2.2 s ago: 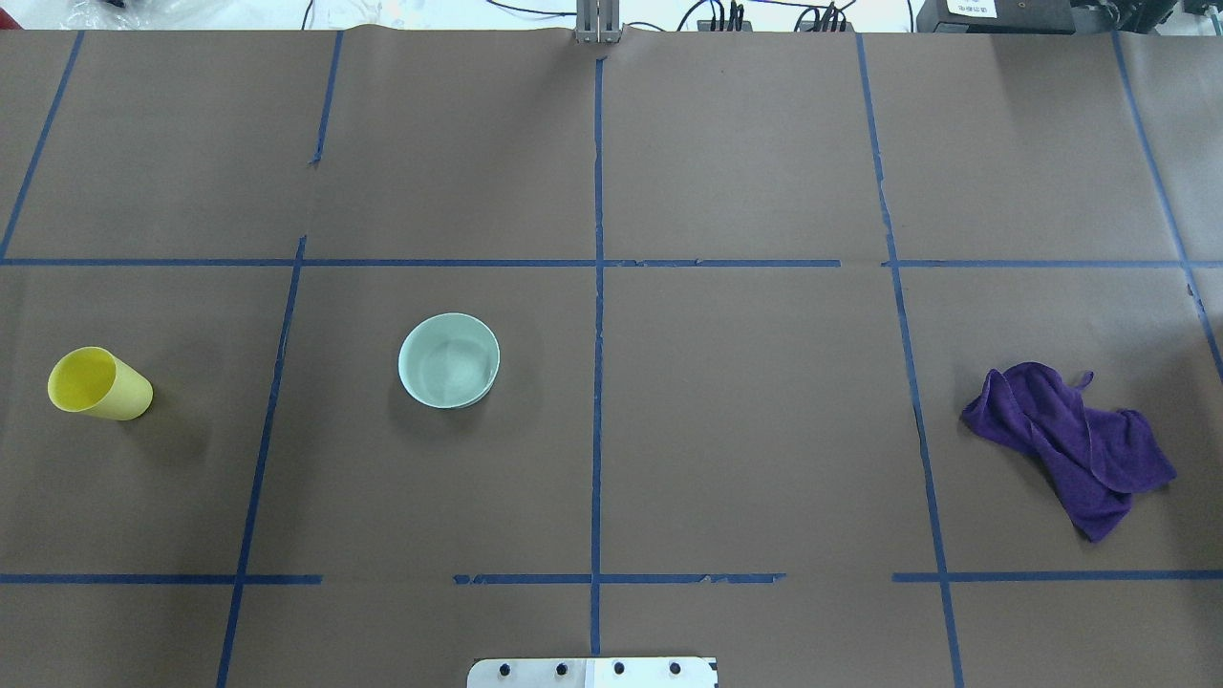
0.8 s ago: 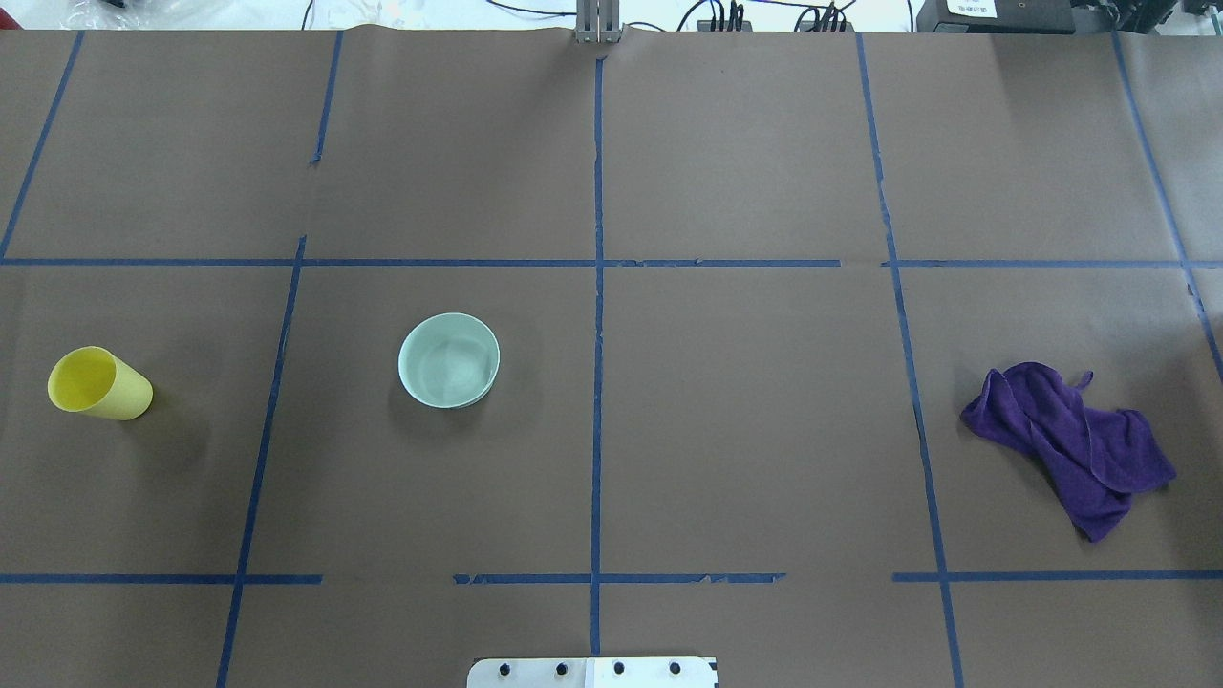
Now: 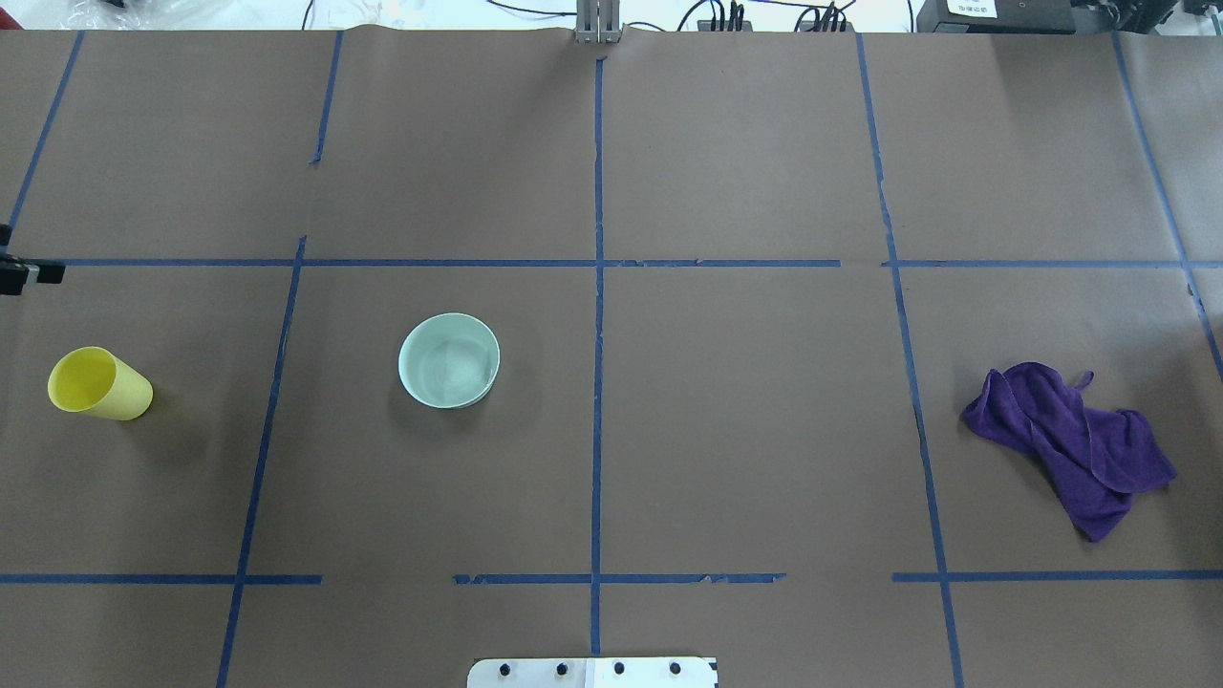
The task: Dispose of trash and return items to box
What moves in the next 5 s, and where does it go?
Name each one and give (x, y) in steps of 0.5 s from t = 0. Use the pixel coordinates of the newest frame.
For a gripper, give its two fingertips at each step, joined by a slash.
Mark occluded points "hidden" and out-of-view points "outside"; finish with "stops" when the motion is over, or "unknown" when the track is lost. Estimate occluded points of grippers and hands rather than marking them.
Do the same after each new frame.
yellow cup: (99, 384) (99, 384) (101, 384) (89, 384) (39, 382) hidden hidden hidden hidden hidden hidden
robot's left gripper: (11, 229)/(60, 265) (28, 305)/(88, 329) (58, 353)/(98, 369) (82, 369)/(84, 370) outside outside outside outside outside outside outside

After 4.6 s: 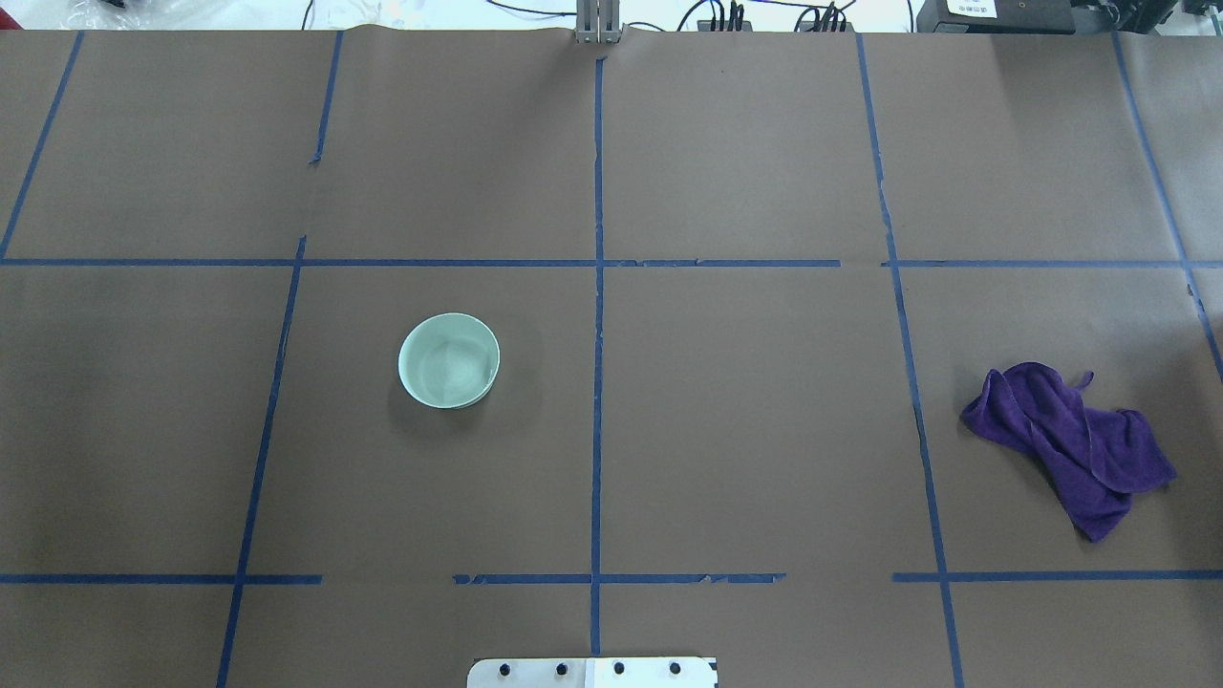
purple cloth: (1072, 443) (1072, 443) (1072, 443) (1072, 443) (1072, 443) (1074, 438) (1077, 432) (1167, 369) hidden hidden hidden
robot's right gripper: outside outside (1207, 292)/outside (1109, 368)/(1172, 340) (1025, 419)/(1087, 392) (1039, 438)/(1068, 424) (1069, 415)/(1072, 414) (1221, 341)/outside outside outside outside

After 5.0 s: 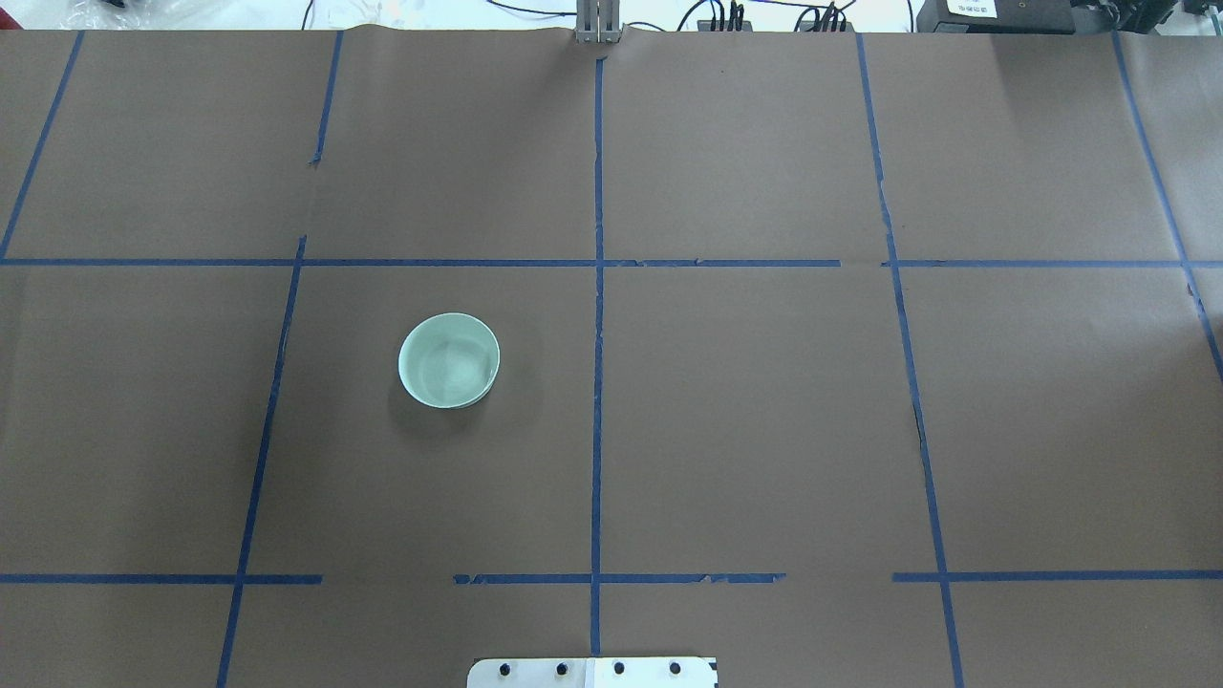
pale green bowl: (449, 361) (449, 361) (449, 361) (449, 361) (438, 354) (378, 315) (161, 233) (13, 207) hidden hidden hidden
robot's left gripper: outside/(6, 188) (161, 209)/(220, 230) (304, 302)/(370, 304) (367, 359)/(421, 354) (402, 360)/(414, 359) (367, 321)/(369, 322) (114, 207)/(116, 207) outside outside outside outside

